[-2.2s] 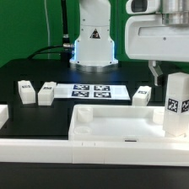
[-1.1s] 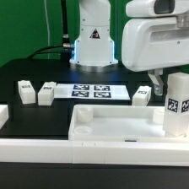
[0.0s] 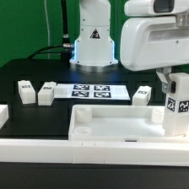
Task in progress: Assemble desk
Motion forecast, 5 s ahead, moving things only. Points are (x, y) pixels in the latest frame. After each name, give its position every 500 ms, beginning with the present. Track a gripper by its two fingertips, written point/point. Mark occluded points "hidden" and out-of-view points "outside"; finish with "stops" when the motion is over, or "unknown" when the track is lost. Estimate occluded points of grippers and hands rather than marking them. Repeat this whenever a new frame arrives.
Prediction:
gripper: (173, 91)/(187, 89) (170, 91)/(187, 90) (170, 90)/(187, 91) (172, 89)/(187, 92) (164, 87)/outside (161, 89)/outside (163, 91)/outside (166, 93)/outside (173, 91)/(185, 88) (170, 90)/(187, 89) (169, 90)/(187, 90)

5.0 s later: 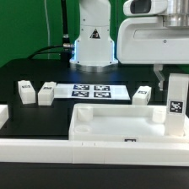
white tagged desk leg: (177, 106) (177, 106) (177, 106) (177, 106) (177, 106) (177, 106) (177, 106) (177, 106) (173, 106) (167, 106) (164, 105)
white square desk top: (131, 124) (131, 125) (131, 125) (131, 125) (131, 125) (131, 125) (131, 125) (131, 124) (127, 124) (120, 122) (118, 121)
gripper: (169, 90)/(187, 90) (170, 89)/(186, 91) (158, 90)/outside (158, 92)/outside (163, 93)/outside (166, 94)/outside (173, 92)/(184, 89) (170, 91)/(186, 90) (168, 91)/(186, 91) (158, 90)/(175, 92) (151, 84)/outside

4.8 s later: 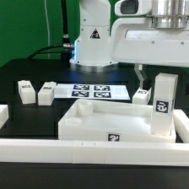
gripper: (150, 90)/(185, 94) (144, 69)/(182, 70) (143, 69)/(180, 70) (132, 73)/(165, 73) (133, 73)/(166, 74) (116, 85)/(145, 86) (114, 86)/(142, 88) (122, 83)/(151, 85) (118, 87)/(147, 89) (117, 90)/(144, 94) (125, 94)/(152, 98)

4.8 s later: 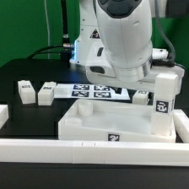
white tagged desk leg: (142, 97) (142, 97) (142, 97) (141, 97) (139, 97) (132, 90) (123, 84) (122, 84) (120, 81) (116, 77) (110, 75)
gripper: (121, 93)/(148, 96) (125, 95)/(151, 99) (121, 96)/(147, 100) (125, 99)/(146, 102) (133, 99)/(144, 101) (123, 92)/(135, 93) (118, 86)/(131, 87) (114, 76)/(127, 77) (115, 80)/(129, 80) (106, 59)/(122, 58) (108, 61)/(124, 60)

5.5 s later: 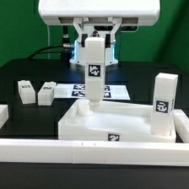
white tagged desk leg: (164, 105) (164, 105) (164, 105) (165, 105) (167, 103) (167, 103) (167, 103) (167, 103) stops
white tagged desk leg: (95, 72) (79, 75) (73, 86) (77, 90) (79, 93) (80, 93) stops
gripper: (87, 45)/(105, 45) (74, 49)/(91, 51) (67, 61)/(83, 62) (72, 63)/(89, 65) (73, 68)/(89, 69) (67, 68)/(96, 71) (58, 64)/(95, 68) (56, 52)/(94, 55) (63, 63)/(100, 63) (74, 66)/(110, 64) (67, 73)/(103, 72)

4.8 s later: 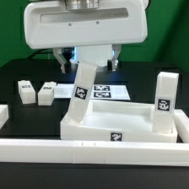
white tagged desk leg: (165, 103) (165, 103) (170, 101) (171, 101) (171, 100) (172, 100) stops
white square desk top: (119, 121) (119, 121) (122, 121) (123, 121) (123, 121) (124, 121) stops
white tagged desk leg: (82, 93) (81, 93) (79, 93) (78, 94) (78, 94) (79, 94) (79, 94) (80, 94) (80, 94) (80, 94) (82, 94)
gripper: (71, 72)/(107, 70) (68, 73)/(98, 72) (70, 72)/(86, 71) (70, 72)/(86, 72) (73, 73)/(85, 73) (81, 72)/(87, 74) (78, 71)/(93, 74) (69, 72)/(100, 73) (64, 73)/(101, 71) (62, 75)/(98, 71) (72, 74)/(88, 72)

